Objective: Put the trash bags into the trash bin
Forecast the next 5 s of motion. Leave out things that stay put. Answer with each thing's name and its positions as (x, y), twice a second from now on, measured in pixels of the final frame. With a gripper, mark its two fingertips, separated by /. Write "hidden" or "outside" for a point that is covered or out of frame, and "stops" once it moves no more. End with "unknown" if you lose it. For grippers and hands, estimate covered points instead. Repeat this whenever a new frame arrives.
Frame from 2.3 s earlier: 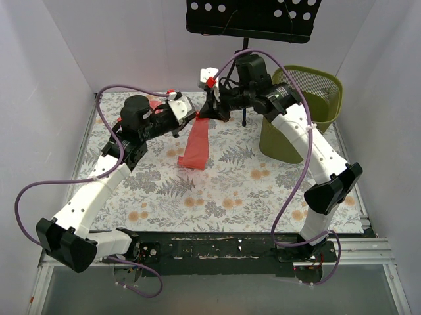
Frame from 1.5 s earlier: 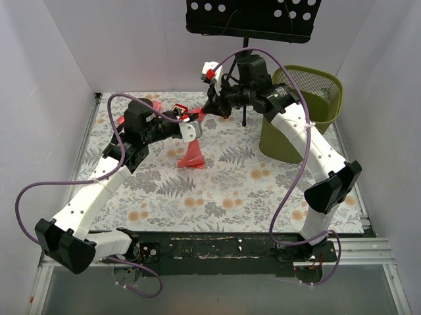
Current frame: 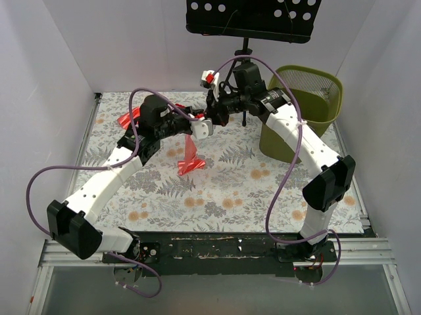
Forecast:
red plastic trash bag: (192, 148) (192, 148) (193, 148) (193, 148) (194, 148) (197, 147) stops
robot's left gripper: (204, 110)/(204, 112) (205, 112)/(205, 114) (202, 114)/(202, 116) (202, 111)/(202, 113) (201, 111)/(202, 112) (198, 112)/(199, 114) (196, 110)/(197, 112) (196, 108)/(196, 110) (202, 111)/(202, 113) (202, 119)/(202, 121) (205, 115)/(205, 116)
robot's right gripper: (200, 122)/(200, 122) (207, 113)/(207, 113) (203, 115)/(203, 115) (199, 119)/(199, 119) (203, 112)/(203, 112) (210, 119)/(213, 110) (208, 121)/(212, 110) (202, 115)/(202, 115) (198, 120)/(198, 120) (199, 117)/(199, 117) (201, 115)/(201, 115)

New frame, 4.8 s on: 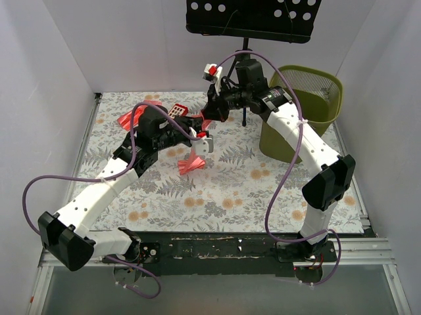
robot's left gripper: (204, 118)/(204, 120) (202, 122)/(203, 124) (204, 120)/(204, 122) (208, 118)/(208, 120) (207, 125)/(207, 126) (209, 127)/(209, 128) (213, 124)/(213, 125) (209, 131)/(209, 133) (206, 126)/(207, 128) stops
robot's right gripper: (199, 116)/(199, 116) (200, 117)/(200, 117) (202, 116)/(202, 116) (205, 121)/(205, 121) (207, 121)/(207, 121) (207, 120)/(207, 120) (212, 123)/(212, 123) (209, 118)/(212, 112) (213, 119)/(215, 111) (213, 120)/(215, 110) (212, 125)/(214, 107)

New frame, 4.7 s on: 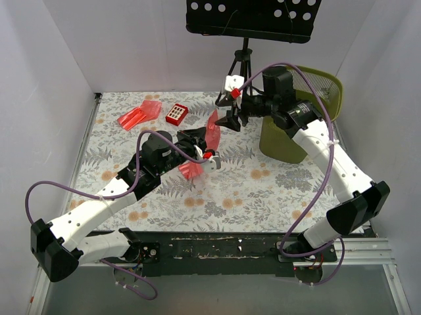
red plastic trash bag: (203, 148) (202, 149) (200, 150) (199, 149) (199, 154) (208, 157) (206, 159) (204, 160) (207, 154) (203, 155) (202, 155)
robot's left gripper: (206, 128)/(206, 130) (206, 128)/(206, 130) (201, 115)/(201, 117) (211, 123)/(212, 124) (209, 125)/(210, 127) (209, 129)/(210, 131) (210, 125)/(211, 127) (210, 117)/(210, 119) (213, 130)/(213, 131) (212, 119)/(212, 120) (209, 118)/(210, 120)
robot's right gripper: (214, 122)/(217, 105) (210, 125)/(210, 110) (210, 128)/(210, 128) (207, 127)/(207, 127) (210, 129)/(210, 129) (209, 125)/(209, 125) (211, 133)/(211, 133) (210, 133)/(210, 133) (209, 122)/(209, 122) (216, 123)/(216, 123) (209, 124)/(209, 124)

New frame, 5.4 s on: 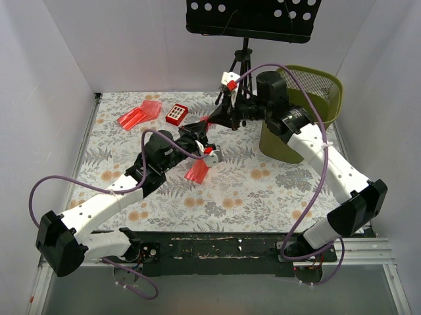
red plastic trash bag: (202, 155) (203, 155) (206, 153) stops
robot's right gripper: (207, 119)/(207, 119) (212, 131)/(212, 131) (236, 106)/(239, 92) (210, 124)/(211, 114) (211, 123)/(211, 114) (211, 128)/(211, 120) (211, 129)/(212, 121) (211, 127)/(212, 121) (209, 131)/(210, 125) stops

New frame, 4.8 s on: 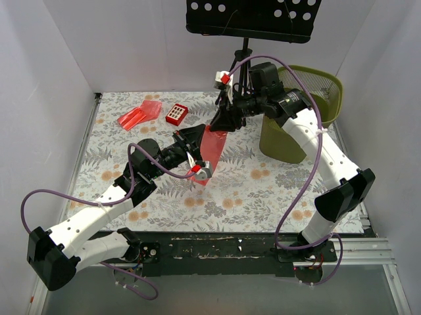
red plastic trash bag: (209, 153) (209, 154) (208, 155) (208, 154) (207, 154) (206, 155) (205, 155) (202, 155) (203, 153) (205, 143) (202, 140)
robot's left gripper: (205, 125)/(205, 126) (205, 127)/(205, 128) (205, 127)/(206, 129) (205, 127)/(206, 129) (205, 126)/(205, 128) (205, 126)/(205, 127) (205, 126)/(205, 127) (205, 124)/(205, 126) (192, 109)/(203, 129) (187, 100)/(191, 102) (208, 111)/(212, 113)
robot's right gripper: (209, 128)/(210, 124) (205, 129)/(206, 125) (205, 129)/(205, 126) (207, 135)/(207, 125) (209, 131)/(210, 123) (209, 130)/(210, 124) (210, 128)/(211, 121) (211, 135)/(211, 132) (216, 121)/(216, 121) (220, 113)/(220, 113) (216, 113)/(216, 113)

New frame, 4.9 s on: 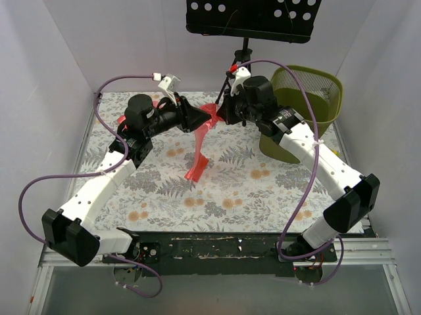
red plastic trash bag: (202, 140) (200, 143) (198, 141) (197, 140) (202, 142) (203, 142) (203, 140) (207, 148) (205, 143) (208, 149) (208, 148)
robot's left gripper: (207, 113)/(211, 115) (211, 111)/(214, 112) (208, 106)/(213, 108) (213, 106)/(216, 108) (206, 109)/(208, 110) (200, 105)/(212, 110) (205, 102)/(217, 105) (195, 105)/(209, 108) (207, 110)/(209, 111) (209, 110)/(210, 111) (212, 112)/(213, 114)
robot's right gripper: (218, 112)/(218, 112) (214, 115)/(214, 115) (212, 115)/(212, 115) (213, 115)/(213, 115) (221, 110)/(221, 110) (220, 109)/(220, 109) (217, 110)/(217, 110) (228, 106)/(228, 106) (223, 109)/(223, 109) (211, 116)/(221, 108) (216, 110)/(219, 107)

